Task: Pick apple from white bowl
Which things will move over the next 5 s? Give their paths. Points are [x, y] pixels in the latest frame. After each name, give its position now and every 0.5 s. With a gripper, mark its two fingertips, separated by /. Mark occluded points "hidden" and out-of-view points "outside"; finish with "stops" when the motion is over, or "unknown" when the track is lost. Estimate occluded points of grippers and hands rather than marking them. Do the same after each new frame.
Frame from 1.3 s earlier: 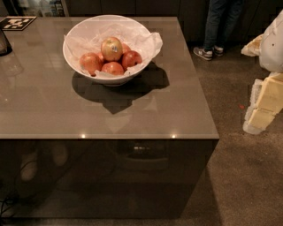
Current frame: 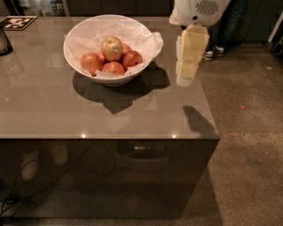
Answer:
robot gripper: [184, 83]/[172, 21] [171, 71]/[162, 13] [158, 60]/[153, 5] [147, 48]/[144, 0] [138, 31]/[136, 0] [132, 35]/[130, 0] [125, 42]/[122, 0] [121, 47]/[118, 3] [119, 52]/[116, 8] [117, 56]/[115, 14] [116, 60]/[115, 19]

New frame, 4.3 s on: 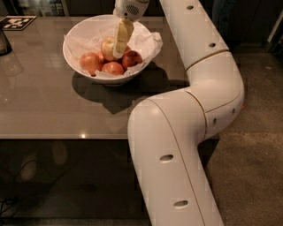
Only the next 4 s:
yellow-red apple with sticker: [112, 49] [112, 49] [112, 49] [112, 49] [112, 48] [112, 47] [111, 46] [107, 38] [103, 29]
robot gripper: [118, 55]/[115, 13] [116, 59]/[115, 17] [115, 62]/[115, 22] [111, 62]/[112, 29] [109, 60]/[110, 34] [107, 58]/[109, 38] [107, 57]/[109, 37] [103, 49]/[105, 29] [99, 40]/[100, 20]

